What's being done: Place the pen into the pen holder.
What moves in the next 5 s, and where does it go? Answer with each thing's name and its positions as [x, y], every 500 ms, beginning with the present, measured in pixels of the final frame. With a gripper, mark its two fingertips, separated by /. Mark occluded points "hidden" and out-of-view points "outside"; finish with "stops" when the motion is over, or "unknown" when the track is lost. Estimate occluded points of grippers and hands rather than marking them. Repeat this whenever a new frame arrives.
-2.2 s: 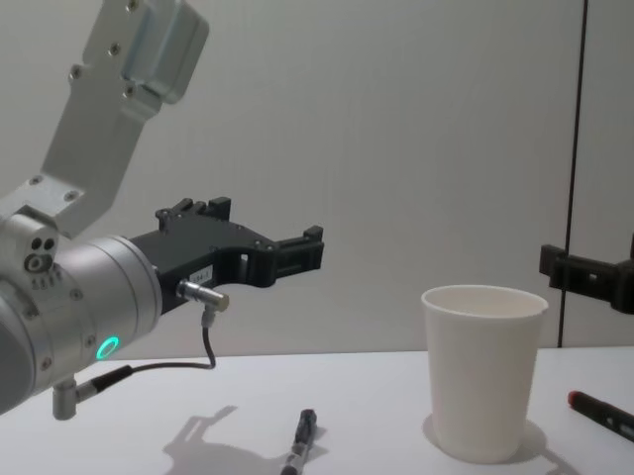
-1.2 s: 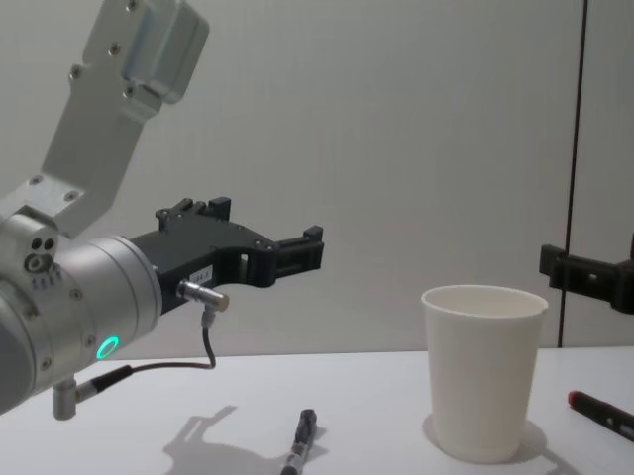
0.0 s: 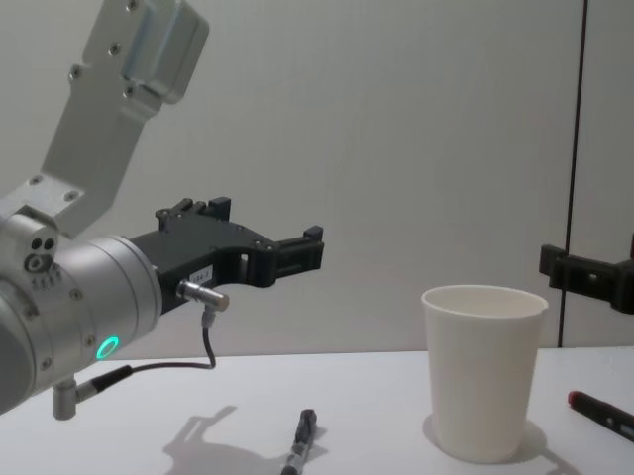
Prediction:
right gripper: [548, 257]/[632, 245] [548, 257]/[632, 245] [548, 257]/[632, 245] [550, 257]/[632, 245] [563, 255]/[622, 247] [585, 253]/[608, 250] [591, 250]/[610, 247] [583, 245]/[621, 240] [575, 240]/[632, 233] [602, 241]/[632, 234] [619, 270]/[632, 262]

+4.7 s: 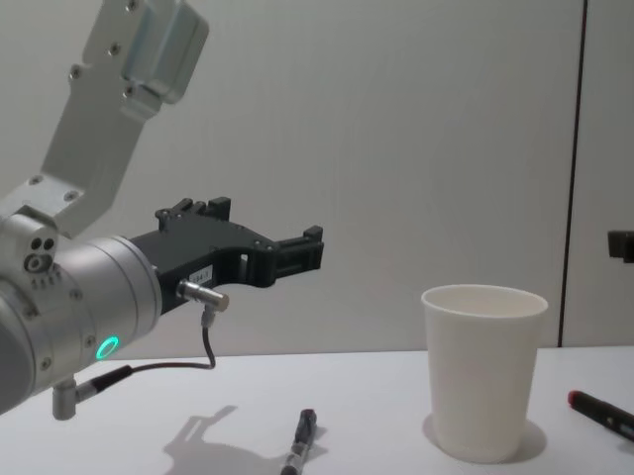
right gripper: [615, 243]/[632, 237] [621, 287]/[632, 278] [617, 325]/[632, 314] [598, 353]/[632, 340] [587, 379]/[632, 365] [577, 402]/[632, 386] [571, 413]/[632, 396] [570, 414]/[632, 398] stops

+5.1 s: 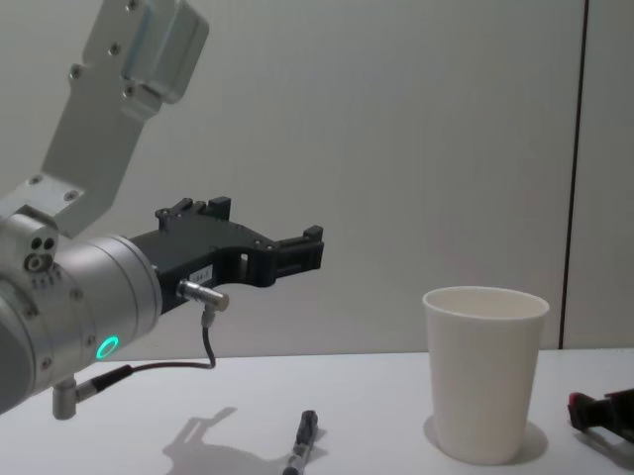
black marker with red ends: [630, 426] [630, 426] [630, 426] [630, 426] [631, 427] [632, 428] [623, 373] [614, 296] [608, 207] [573, 172] [517, 174]
right gripper: [576, 416]/[632, 402] [580, 415]/[632, 403] [585, 414]/[629, 404] [589, 414]/[626, 405] [592, 414]/[622, 406] [594, 414]/[617, 407] [581, 351]/[603, 345] [567, 268]/[589, 262] [561, 171]/[583, 165] [527, 134]/[549, 126] [472, 135]/[494, 127]

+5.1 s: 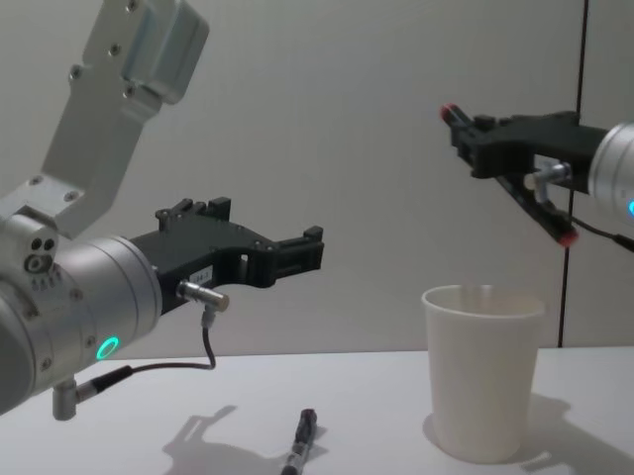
black marker with red ends: [506, 174] [479, 192] [466, 215] [455, 229] [461, 273] [464, 293] [467, 321] [468, 334] stops
right gripper: [461, 136]/[482, 128] [434, 149]/[456, 142] [420, 172]/[442, 164] [407, 185]/[429, 176] [414, 232]/[435, 224] [411, 244]/[437, 232] [399, 254]/[446, 233] [434, 246]/[490, 224] [503, 228]/[555, 212] [573, 209]/[621, 201] [573, 225]/[632, 216]

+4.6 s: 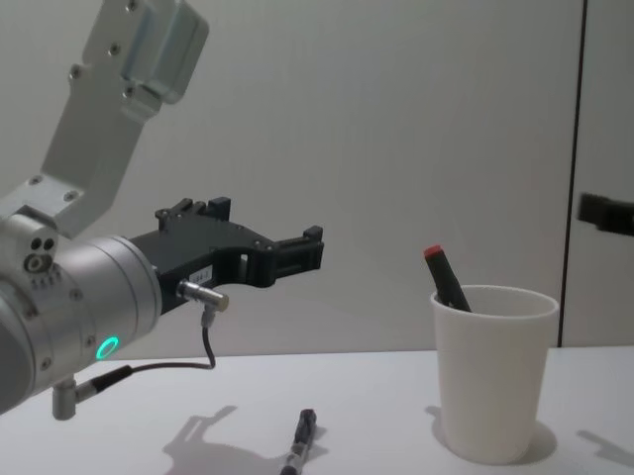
left gripper: [223, 208]/[315, 238] [223, 208]/[315, 238] [223, 208]/[315, 238] [220, 224]/[312, 253] [216, 244]/[309, 270] [214, 282]/[308, 306] [219, 315]/[315, 339] [231, 350]/[329, 378] [234, 391]/[333, 421] [228, 426]/[327, 458] [225, 443]/[323, 473]
right gripper: [586, 206]/[632, 199] [569, 229]/[632, 220] [552, 253]/[632, 241] [548, 257]/[632, 245] stops

